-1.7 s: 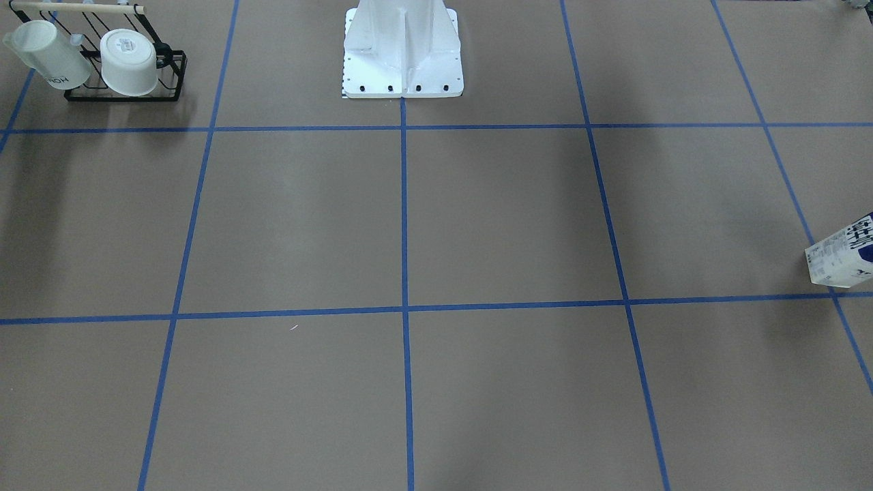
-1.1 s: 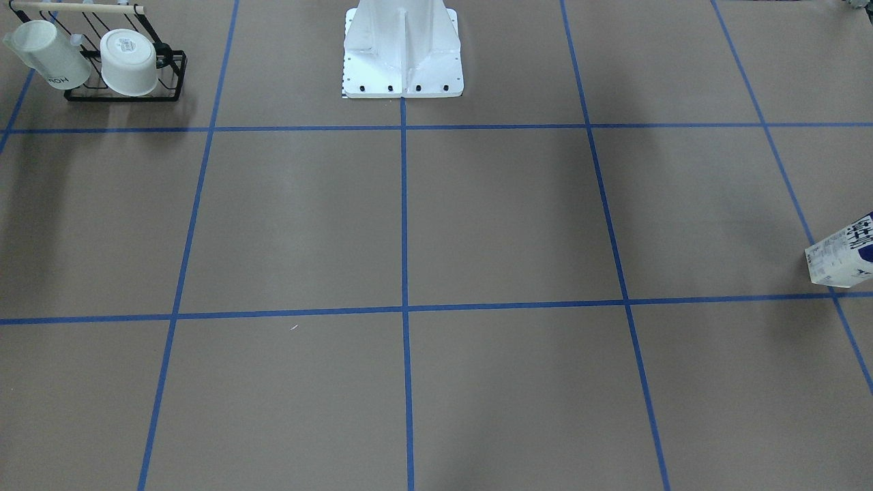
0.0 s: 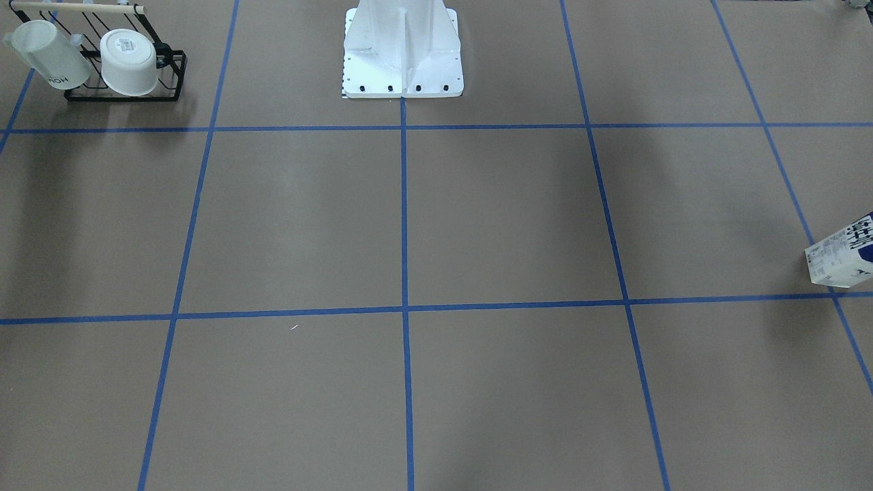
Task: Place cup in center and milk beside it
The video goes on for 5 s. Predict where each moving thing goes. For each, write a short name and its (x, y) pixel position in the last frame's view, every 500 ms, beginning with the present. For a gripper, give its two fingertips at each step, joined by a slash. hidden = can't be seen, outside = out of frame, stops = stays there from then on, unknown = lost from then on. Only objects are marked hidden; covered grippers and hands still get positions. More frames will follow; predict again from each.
white mug: hidden hidden hidden hidden hidden hidden hidden hidden (190, 278) (293, 244) (390, 211)
robot's right gripper: outside outside outside outside outside outside outside outside (190, 257)/(187, 259) (343, 223)/(340, 224) (418, 195)/(416, 196)

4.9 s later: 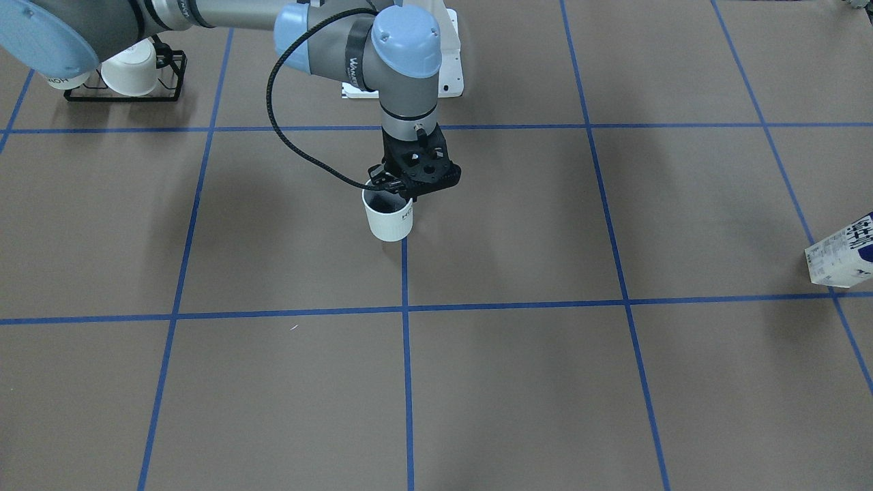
robot's right gripper: (413, 198)/(411, 199) (422, 196)/(420, 196) (432, 196)/(422, 199) (452, 187)/(405, 202) (348, 228)/(287, 250) (88, 257)/(15, 280) outside outside stops

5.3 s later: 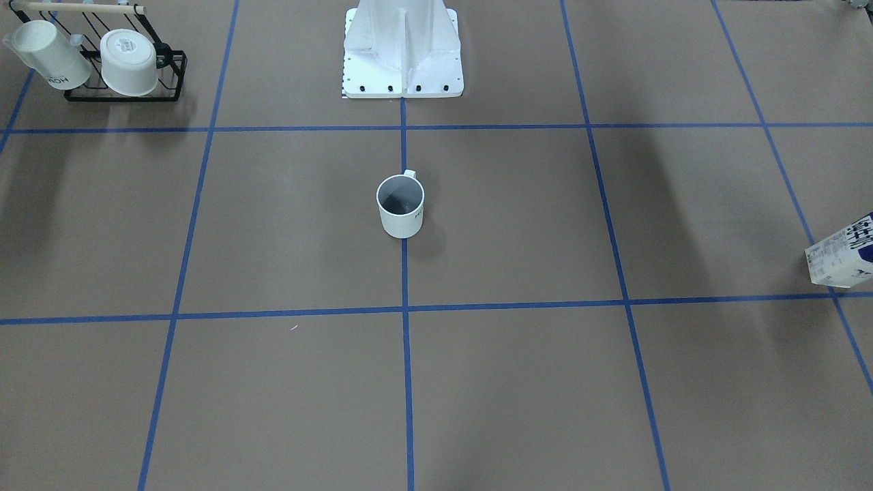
blue and white milk carton: (851, 252) (851, 252) (851, 252) (829, 246) (782, 233) (736, 221) (658, 205) (550, 188) (499, 182) (482, 184) (464, 187)
robot's left gripper: outside outside/(872, 228) outside/(867, 234) outside/(869, 236) outside/(859, 222) (835, 210)/(810, 205) (696, 188)/(671, 186) (562, 162)/(534, 162) (504, 168)/(477, 169) (479, 175)/(453, 176) (477, 176)/(450, 177)

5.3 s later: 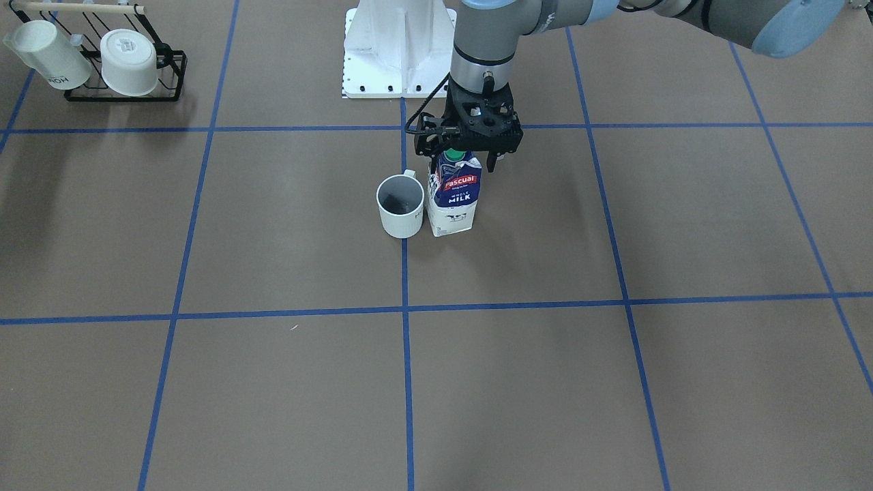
robot's left gripper: (490, 170)/(438, 171) (505, 162)/(450, 158) (607, 180)/(548, 171) (787, 203)/(722, 192) outside/(853, 199) outside outside stops

